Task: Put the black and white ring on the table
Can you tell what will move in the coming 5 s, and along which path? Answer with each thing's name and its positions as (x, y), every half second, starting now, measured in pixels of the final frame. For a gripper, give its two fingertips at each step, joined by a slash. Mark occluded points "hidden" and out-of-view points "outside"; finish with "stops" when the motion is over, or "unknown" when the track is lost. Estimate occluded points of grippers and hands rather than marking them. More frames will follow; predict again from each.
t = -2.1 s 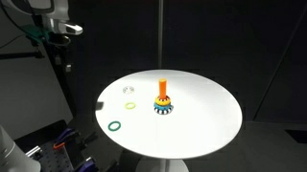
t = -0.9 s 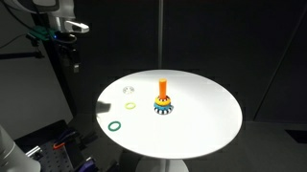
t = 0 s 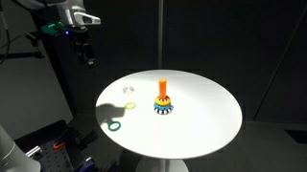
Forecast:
gripper: (91, 70)/(83, 66) (101, 66)/(94, 64) (103, 67)/(97, 62) (104, 68)/(97, 63) (112, 70)/(106, 64) (122, 77)/(116, 70) (129, 84)/(123, 76) (138, 86)/(132, 78) (150, 90)/(142, 82) (160, 92)/(151, 84) (164, 91)/(154, 85)

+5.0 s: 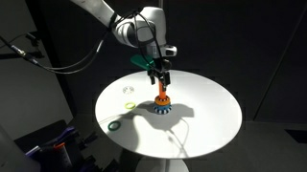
gripper: (164, 91)/(154, 85) (162, 92)/(152, 86) (162, 91)/(152, 85) (162, 91)/(151, 86) (162, 91)/(152, 86) (162, 94)/(152, 89) (165, 97)/(154, 92) (167, 99)/(156, 94) stops

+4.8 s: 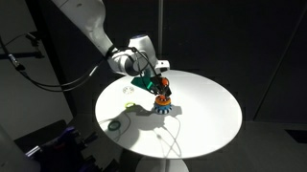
black and white ring: (163, 98) (166, 98) (170, 97) stops
ring stacking toy with orange post: (164, 99) (165, 99) (170, 98) stops
gripper: (168, 100)/(157, 95) (167, 101)/(159, 98) (165, 100)/(164, 99) (169, 98)/(164, 96) (174, 97)/(163, 93) (175, 99)/(164, 95) (173, 99)/(162, 94) (172, 102)/(162, 96) (174, 105)/(164, 99) (176, 104)/(165, 98) (177, 101)/(166, 95)

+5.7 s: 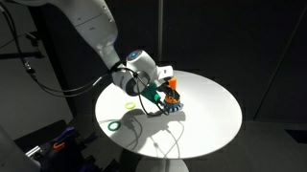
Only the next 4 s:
black and white ring: (172, 97) (174, 96) (176, 93) (177, 86) (172, 78) (167, 71) (155, 84) (141, 101) (127, 118)
gripper: (178, 100)/(168, 94) (177, 98)/(170, 94) (180, 96)/(173, 92) (182, 88)/(174, 85) (183, 79)/(174, 77) (175, 73)/(167, 71) (160, 76)/(152, 74) (154, 87)/(146, 84) (147, 95)/(135, 89)

